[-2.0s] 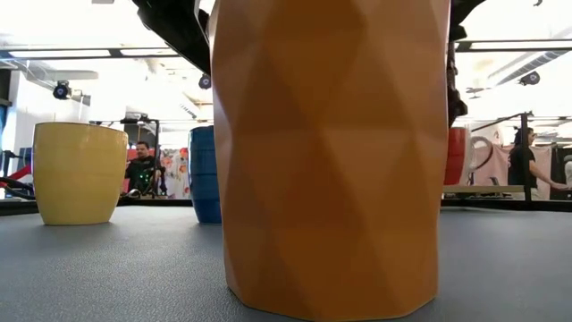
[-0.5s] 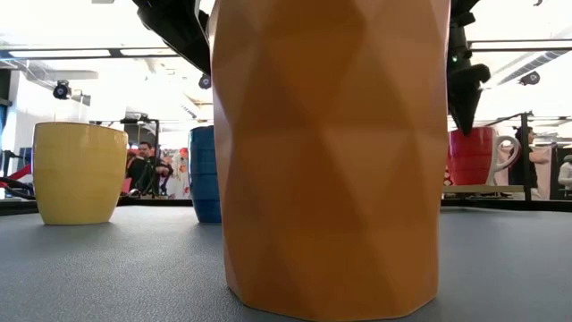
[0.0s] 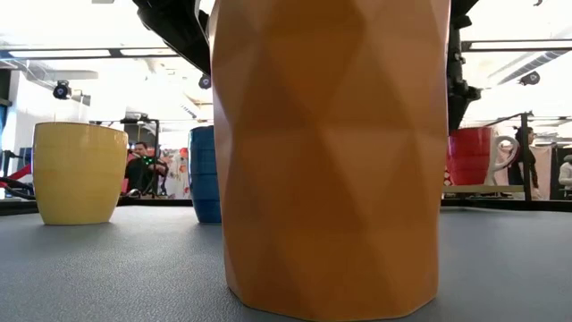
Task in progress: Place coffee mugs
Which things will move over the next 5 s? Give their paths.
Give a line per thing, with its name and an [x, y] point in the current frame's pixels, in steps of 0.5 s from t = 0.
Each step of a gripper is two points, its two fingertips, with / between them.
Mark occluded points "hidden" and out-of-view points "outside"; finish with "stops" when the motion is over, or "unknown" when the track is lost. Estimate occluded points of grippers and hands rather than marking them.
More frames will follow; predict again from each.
red mug with white handle: [476, 157] [465, 157] [457, 157] [460, 157] [464, 157] [466, 157] [467, 157] [469, 157] [472, 157] [476, 157] [485, 157]
robot's right gripper: [448, 148]/[452, 148] [447, 155]/[449, 155] [454, 153]/[454, 153] [467, 149]/[467, 149] [468, 148]/[466, 148] [464, 145]/[465, 146] [446, 149]/[450, 149] [451, 152]/[452, 152] [465, 151]/[465, 150] [469, 150]/[470, 150] [479, 148]/[480, 147]

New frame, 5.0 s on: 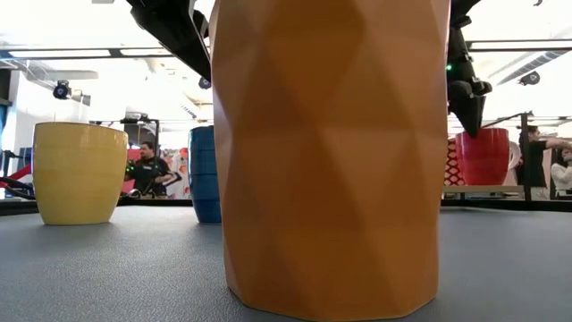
robot's left gripper: [213, 81]/[209, 76] [219, 76]/[216, 71] [209, 106]/[208, 101] [219, 126]/[215, 123] [213, 162]/[208, 161] [213, 152]/[213, 152] [267, 76]/[267, 75] [329, 52]/[329, 51] [363, 73]/[363, 73] [368, 120]/[368, 120] [356, 150]/[356, 150]
robot's right gripper: [479, 148]/[480, 147] [470, 127]/[471, 127] [450, 108]/[451, 108] [445, 103]/[445, 104] [443, 100]/[444, 101] [443, 100]/[444, 101] [443, 103]/[444, 104] [456, 125]/[456, 125] [447, 133]/[448, 134] [435, 127]/[435, 128] [431, 127]/[432, 127]

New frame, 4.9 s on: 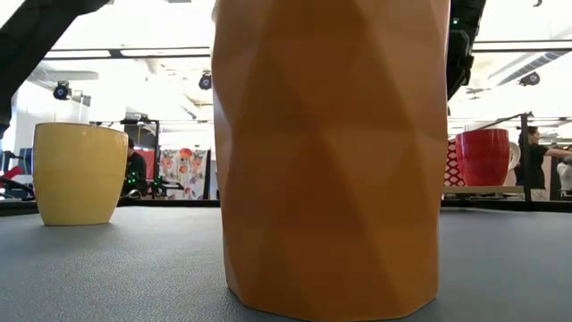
robot's left gripper: [357, 149]/[357, 149] [348, 159]/[348, 159] [345, 160]/[346, 160] [356, 132]/[357, 132] [350, 165]/[350, 165] [348, 167]/[349, 166] [354, 120]/[356, 114] [291, 92]/[292, 83] [236, 84]/[237, 76] [209, 91]/[210, 85] [186, 104]/[186, 101]
robot's right gripper: [432, 127]/[432, 127] [444, 128]/[444, 128] [460, 122]/[460, 121] [487, 118]/[487, 118] [493, 107]/[494, 107] [490, 106]/[491, 106] [482, 108]/[482, 108] [429, 121]/[429, 122] [404, 141]/[404, 142] [360, 140]/[360, 141] [335, 153]/[336, 154]

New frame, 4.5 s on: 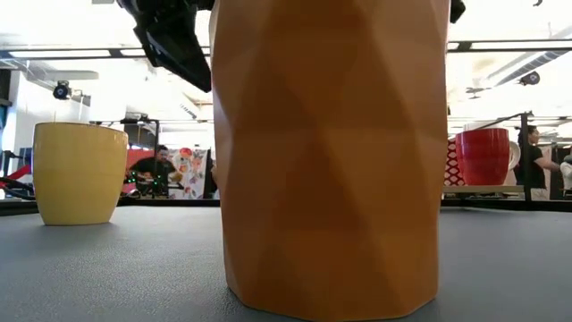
robot's left gripper: [209, 91]/[210, 85] [186, 104]/[186, 101] [172, 113]/[169, 112] [162, 126]/[159, 127] [163, 124]/[160, 124] [163, 125]/[159, 125] [163, 125]/[160, 125] [164, 125]/[161, 125] [165, 125]/[162, 125] [170, 123]/[168, 122] [174, 121]/[173, 120]
robot's right gripper: [360, 140]/[360, 141] [335, 153]/[336, 154] [334, 148]/[343, 151] [335, 157]/[344, 160] [326, 156]/[336, 159] [326, 155]/[335, 158] [328, 163]/[337, 165] [337, 176]/[340, 176] [378, 169]/[378, 169] [382, 139]/[382, 139] [390, 159]/[390, 159]

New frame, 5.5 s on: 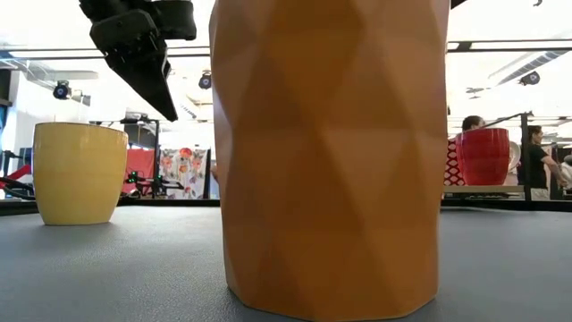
robot's right gripper: [391, 159]/[391, 160] [366, 155]/[375, 157] [377, 166]/[378, 166] [396, 161]/[396, 161] [408, 161]/[407, 162] [396, 154]/[400, 154] [386, 161]/[390, 162] [391, 165]/[391, 165] [402, 164]/[402, 164] stops

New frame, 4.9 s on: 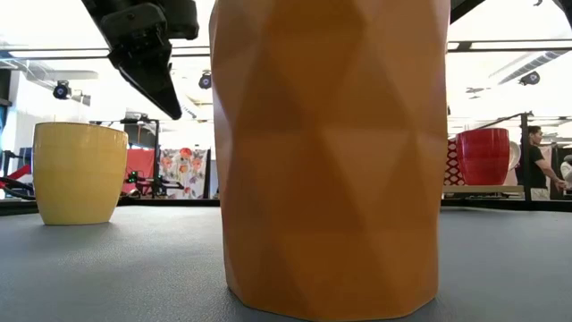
robot's left gripper: [178, 119]/[179, 117] [181, 118]/[182, 114] [186, 115]/[187, 111] [191, 106]/[193, 100] [177, 108]/[177, 103] [167, 109]/[166, 104] [163, 111]/[161, 106] [163, 111]/[161, 106] [169, 109]/[168, 105] stops
robot's right gripper: [401, 163]/[403, 164] [402, 140]/[404, 140] [401, 95]/[402, 97] [376, 72]/[375, 77] [330, 106]/[329, 113] [296, 130]/[295, 135] [300, 156]/[300, 158] [354, 149]/[354, 149] [400, 114]/[400, 114] [427, 143]/[427, 143] [426, 148]/[426, 148]

